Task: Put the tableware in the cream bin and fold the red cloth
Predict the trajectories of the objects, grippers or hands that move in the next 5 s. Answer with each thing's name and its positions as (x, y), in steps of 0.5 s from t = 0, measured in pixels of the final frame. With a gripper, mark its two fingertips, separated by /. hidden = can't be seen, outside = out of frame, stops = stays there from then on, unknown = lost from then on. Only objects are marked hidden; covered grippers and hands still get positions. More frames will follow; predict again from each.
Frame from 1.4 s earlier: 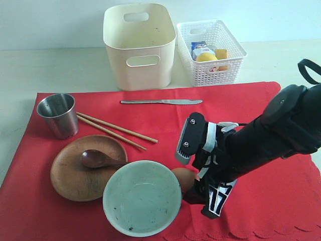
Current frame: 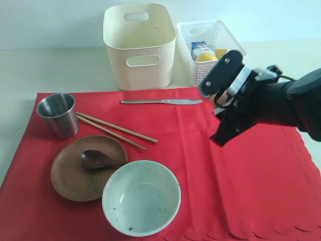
brown egg: (221, 99) (229, 13) hidden hidden (222, 61) (222, 61) (222, 61) hidden hidden hidden hidden
robot's right gripper: (213, 117)/(229, 99) (222, 32)/(243, 18) (213, 33)/(231, 27) (220, 38)/(239, 37) (211, 32)/(240, 30) outside outside (131, 83)/(131, 83) (158, 75)/(158, 74) (134, 124)/(137, 118) (136, 173)/(140, 146)

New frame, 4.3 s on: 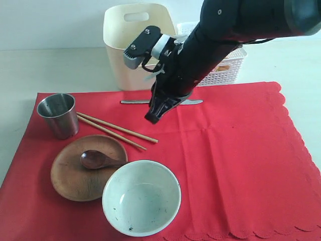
pale green bowl: (141, 198) (141, 198) (141, 198) (140, 135) (138, 71) (136, 7) (152, 4) (146, 21) (152, 48) (149, 53) (149, 54)
robot's right gripper: (156, 103)/(156, 103) (127, 160)/(133, 135) (140, 180)/(143, 156) (137, 163)/(137, 160) (119, 94)/(120, 92) outside outside (167, 8)/(169, 8) (151, 14)/(174, 9) (151, 8)/(175, 1) (165, 9)/(165, 9)

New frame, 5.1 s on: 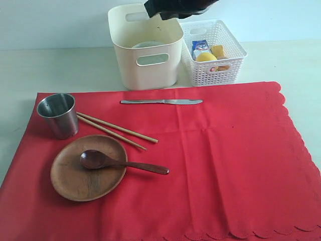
dark wooden spoon: (124, 162) (124, 162) (124, 162) (124, 162) (125, 162) (124, 161) (121, 142) (118, 67) (143, 19) (150, 26) hidden
robot's right gripper: (161, 16)/(161, 16) (135, 58)/(135, 58) (96, 132)/(96, 131) (113, 165)/(116, 156) (111, 172)/(117, 154) (113, 170)/(115, 161) (105, 155)/(108, 147) (108, 70)/(113, 63) outside outside outside

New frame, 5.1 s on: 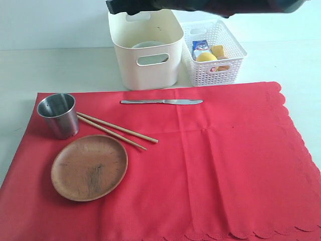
steel cup: (58, 116) (58, 116) (58, 116) (58, 116) (58, 116) (74, 91) (95, 60) (115, 28) (133, 26) (150, 31) (152, 42)
robot's right gripper: outside (111, 22)/(135, 6) (76, 88)/(96, 67) (36, 107)/(55, 83) (43, 131)/(57, 109) (50, 121)/(52, 119) (28, 72)/(30, 70) (88, 17)/(90, 15) outside (141, 21)/(142, 20) (138, 30)/(146, 26)

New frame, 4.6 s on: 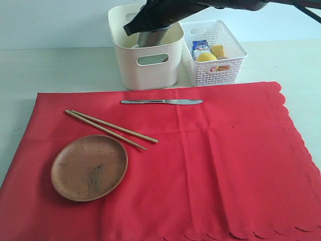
steel cup: (153, 32) (152, 44) (151, 51) (151, 51) (151, 51) (151, 51) hidden (151, 51) stops
steel table knife: (161, 102) (161, 102) (161, 102) (161, 102) (161, 102) (161, 102) (161, 102) (161, 102) (161, 102) (161, 111) (157, 107)
robot's right gripper: (141, 25)/(143, 24) (137, 30)/(147, 25) (135, 44)/(153, 38) (145, 22)/(160, 15) (163, 59)/(163, 59) (164, 100)/(166, 98) (157, 109)/(167, 97) (152, 110)/(161, 98) (154, 110)/(162, 96) (158, 119)/(161, 115) (158, 118)/(161, 115)

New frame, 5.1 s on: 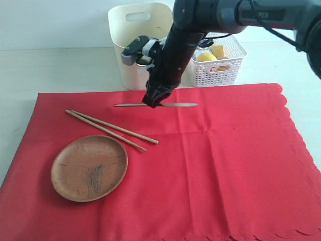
steel table knife: (156, 105) (149, 111) (149, 111) (147, 115) (150, 112) (136, 61) (137, 22) (151, 9) hidden hidden hidden
robot's right gripper: (153, 110)/(156, 106) (135, 86)/(135, 86) (139, 110)/(150, 99) (139, 119)/(143, 112) (141, 113)/(143, 110) (125, 58)/(128, 55) (126, 13)/(129, 9) outside (131, 2)/outside (121, 9)/outside (140, 11)/(145, 6)

